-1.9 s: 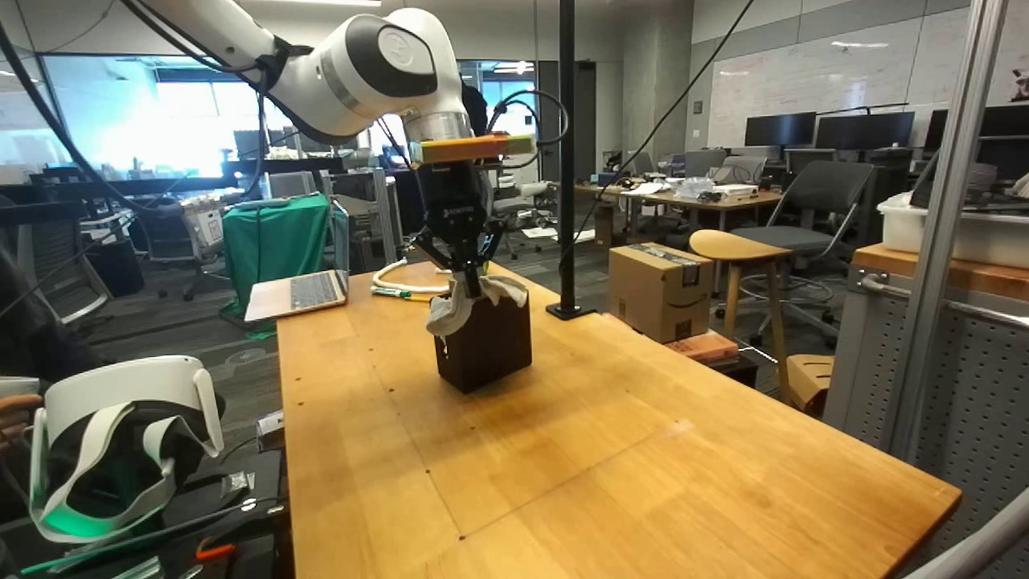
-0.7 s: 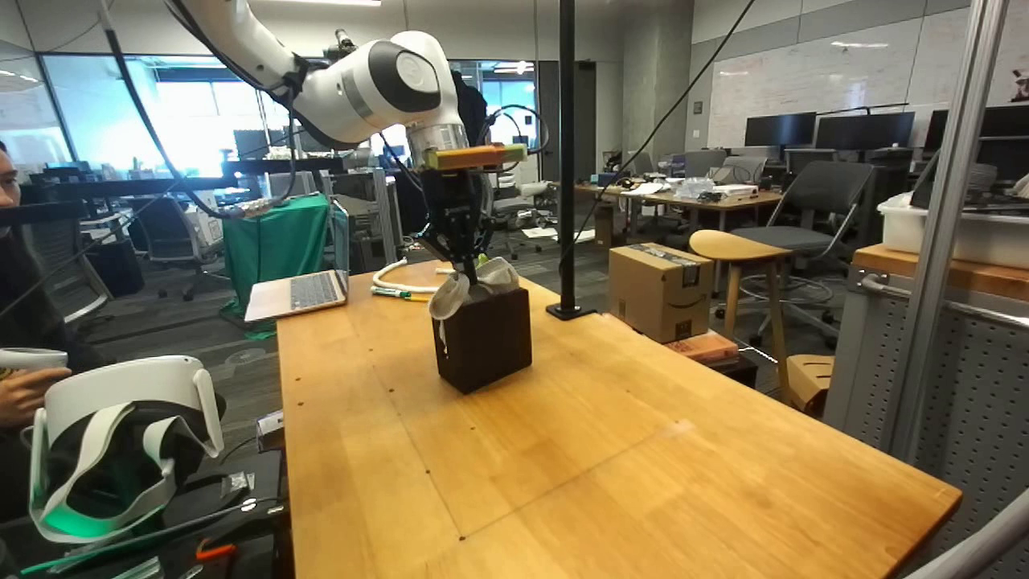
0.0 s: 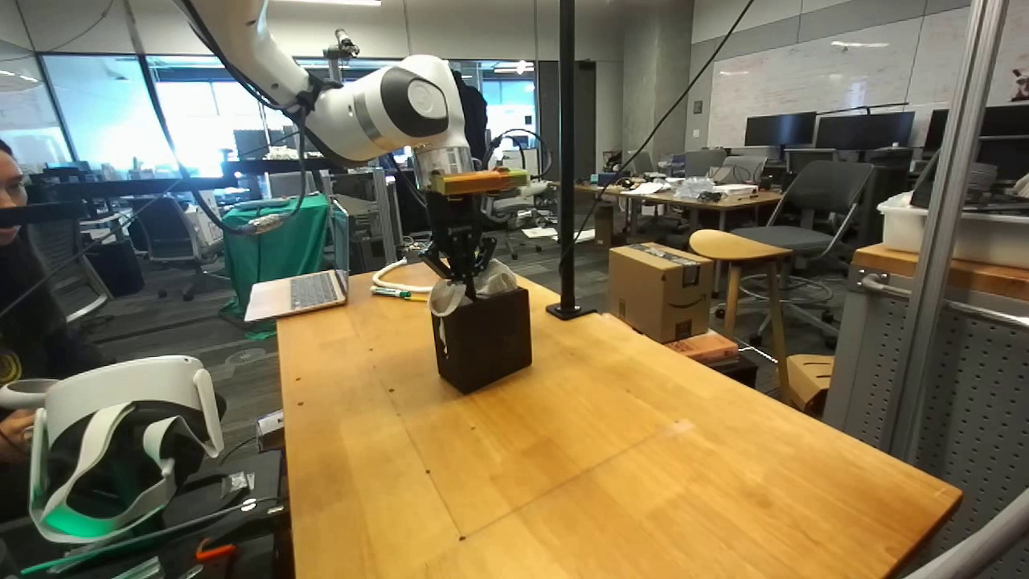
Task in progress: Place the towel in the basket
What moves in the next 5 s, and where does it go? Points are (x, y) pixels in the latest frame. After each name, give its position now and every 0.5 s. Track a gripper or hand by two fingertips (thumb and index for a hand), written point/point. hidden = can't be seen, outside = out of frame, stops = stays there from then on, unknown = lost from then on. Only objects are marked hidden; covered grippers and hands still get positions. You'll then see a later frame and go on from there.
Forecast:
human hand: (19, 412)/(39, 417) (14, 451)/(32, 467) outside outside outside outside outside outside outside (2, 362)/(11, 368) (4, 368)/(17, 377)
gripper: (473, 301)/(470, 302) (494, 318)/(491, 319) (494, 336)/(491, 336) (493, 334)/(490, 335) (485, 308)/(483, 309) (452, 271)/(449, 272) (427, 285)/(424, 286) (428, 308)/(425, 309) (440, 303)/(437, 304) (453, 289)/(450, 290) (459, 284)/(456, 286)

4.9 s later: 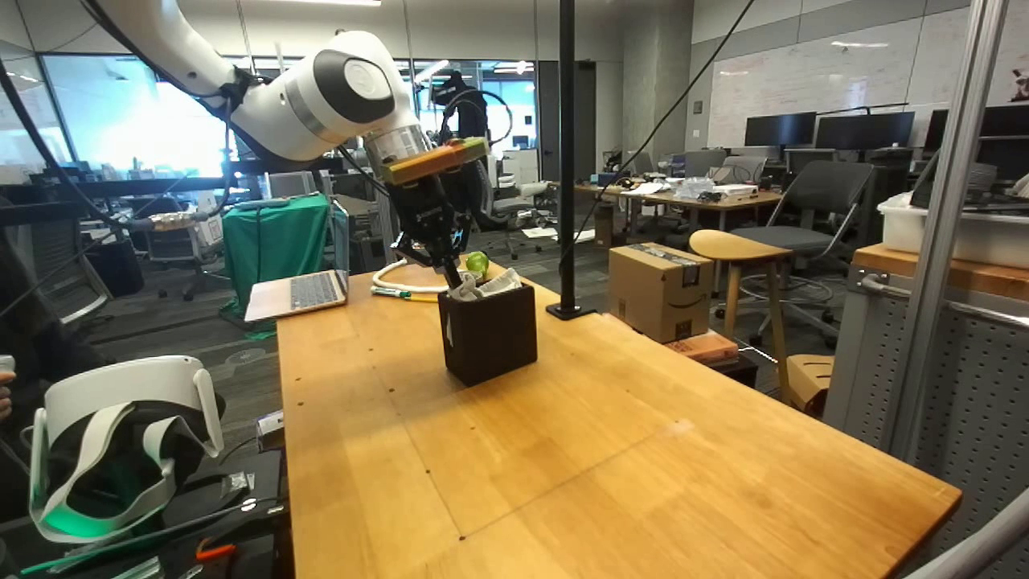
human hand: (3, 367)/(15, 376) (9, 376)/(33, 383) (16, 394)/(47, 394) (17, 410)/(43, 413) (22, 440)/(35, 450) (19, 450)/(35, 456) (16, 380)/(43, 382) (6, 336)/(29, 341) (4, 358)/(17, 365) (12, 386)/(37, 390) (22, 387)/(55, 387)
gripper: (458, 284)/(455, 285) (465, 290)/(462, 291) (476, 294)/(474, 295) (486, 300)/(483, 301) (489, 317)/(487, 319) (496, 333)/(494, 334) (499, 328)/(496, 329) (485, 274)/(483, 275) (457, 257)/(454, 258) (455, 290)/(452, 291) (464, 304)/(461, 305)

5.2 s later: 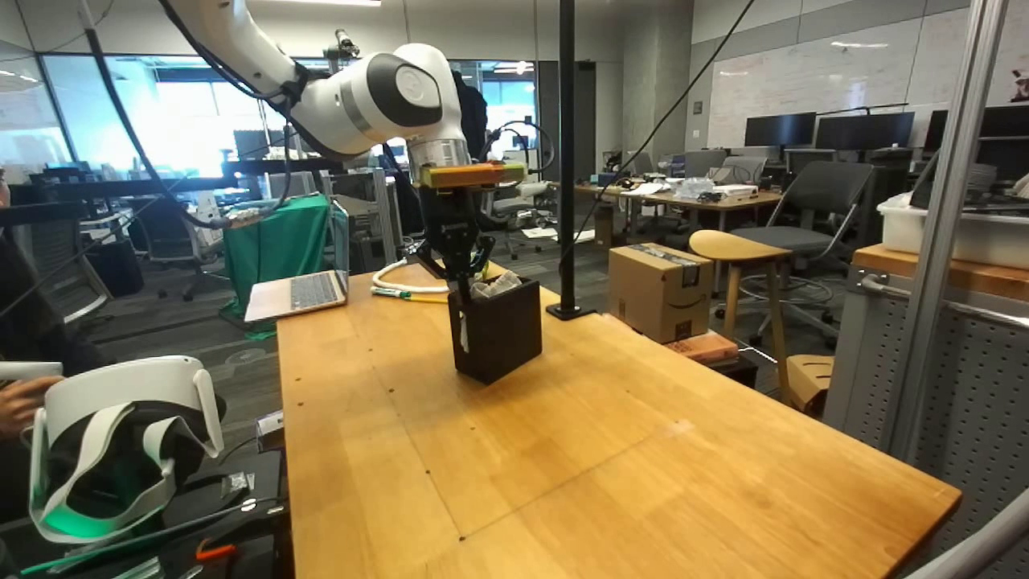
human hand: (26, 381)/(63, 380) (24, 387)/(54, 386) (29, 393)/(49, 392) (28, 409)/(43, 407) outside outside (24, 463)/(34, 468) (35, 408)/(66, 406) (49, 375)/(92, 368) (70, 368)/(114, 360) (95, 362)/(138, 354)
gripper: (468, 303)/(465, 304) (478, 293)/(475, 294) (482, 297)/(480, 298) (489, 303)/(486, 304) (488, 314)/(486, 315) (502, 327)/(499, 328) (507, 332)/(505, 333) (508, 330)/(506, 331) (504, 296)/(502, 297) (507, 276)/(505, 277) (523, 258)/(522, 259)

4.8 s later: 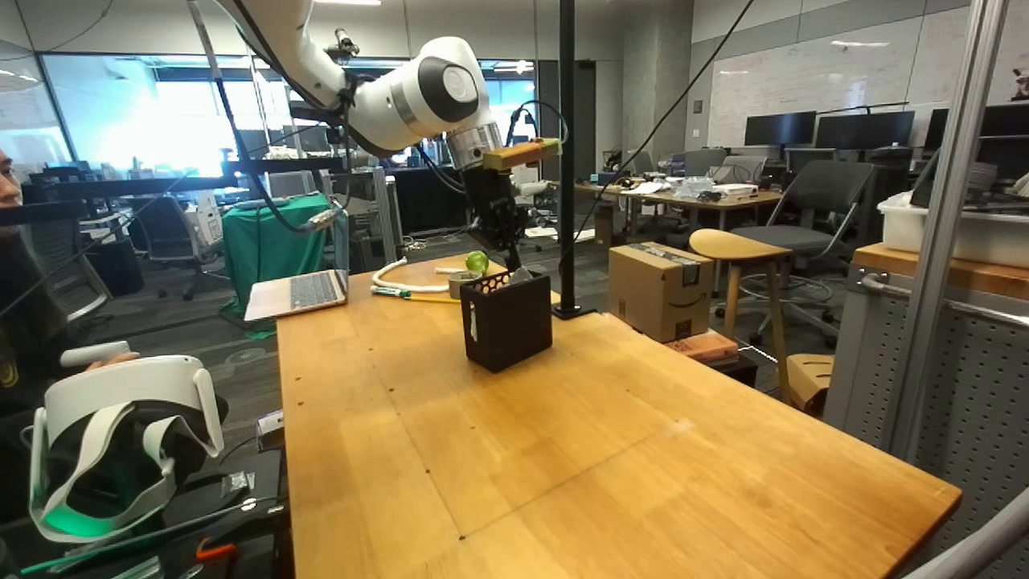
human hand: (95, 362)/(138, 354) outside outside (105, 359)/(150, 351) (63, 365)/(109, 358) (34, 367)/(78, 360) (40, 368)/(81, 362) (60, 370)/(98, 365) (74, 372)/(109, 367) outside outside
gripper: (517, 268)/(515, 269) (531, 249)/(529, 251) (541, 256)/(539, 257) (540, 259)/(538, 260) (533, 260)/(531, 261) (522, 265)/(521, 266) (508, 269)/(506, 270) (511, 264)/(509, 265) (519, 263)/(517, 264) (521, 276)/(519, 277) (513, 293)/(511, 294)

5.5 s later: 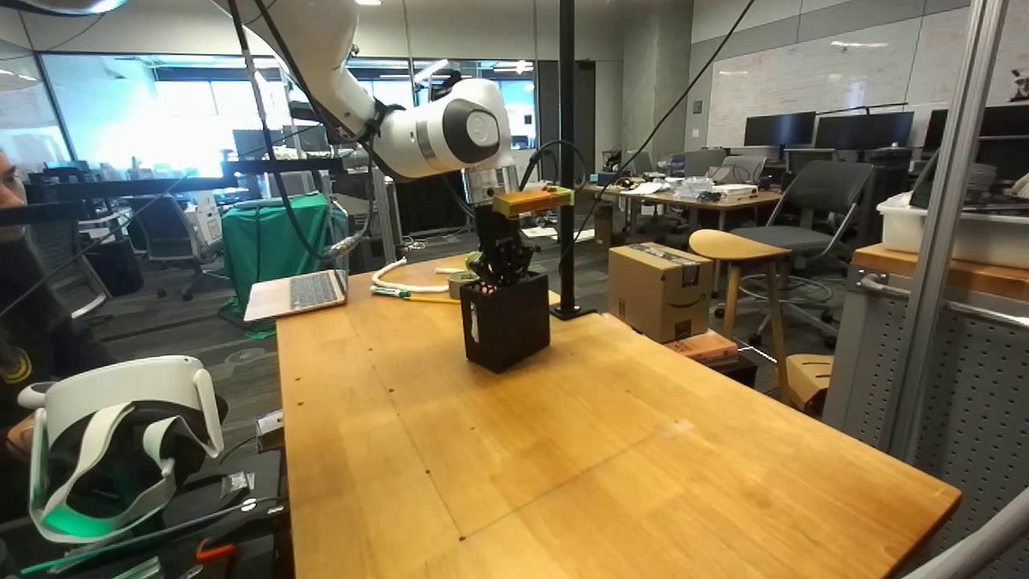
black basket: (505, 318) (503, 318) (502, 318) (514, 320) (526, 322) stops
human hand: (27, 418)/(42, 415) outside outside outside outside (28, 364)/(66, 360) (35, 351)/(77, 346) (63, 359)/(106, 351) outside outside outside
gripper: (512, 305)/(510, 306) (505, 319)/(502, 320) (504, 329)/(501, 330) (520, 333)/(518, 334) (531, 336)/(529, 336) (530, 313)/(527, 314) (516, 255)/(513, 256) (526, 242)/(524, 243) (550, 226)/(548, 227) (571, 239)/(569, 241) (576, 247)/(574, 249)

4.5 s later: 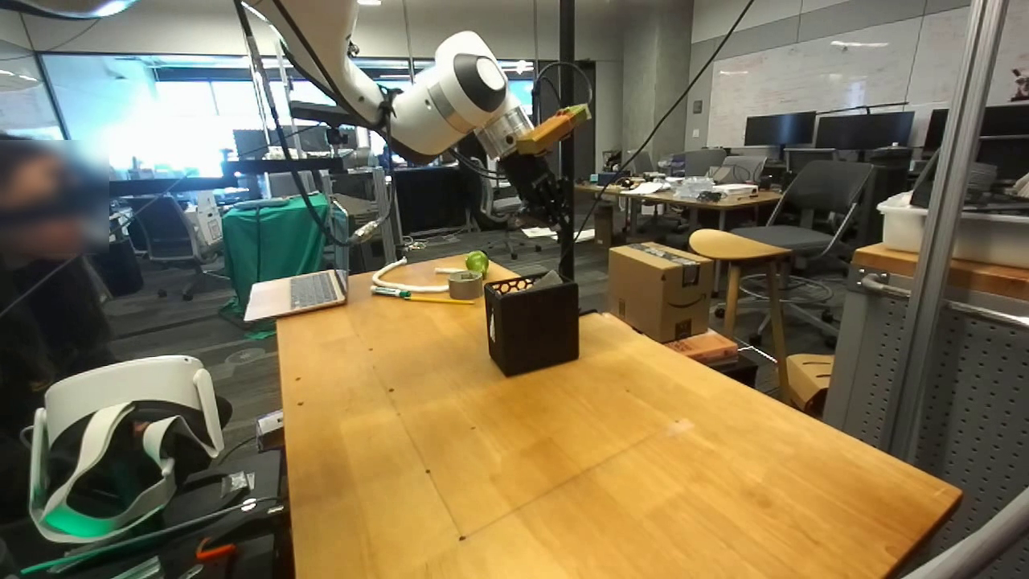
human hand: outside outside (29, 415)/(43, 409) (35, 386)/(72, 375) outside outside outside outside outside outside (29, 415)/(43, 407)
gripper: (570, 238)/(568, 239) (576, 248)/(575, 249) (565, 260)/(563, 261) (555, 270)/(554, 272) (545, 267)/(543, 269) (542, 270)/(540, 272) (549, 264)/(547, 266) stops

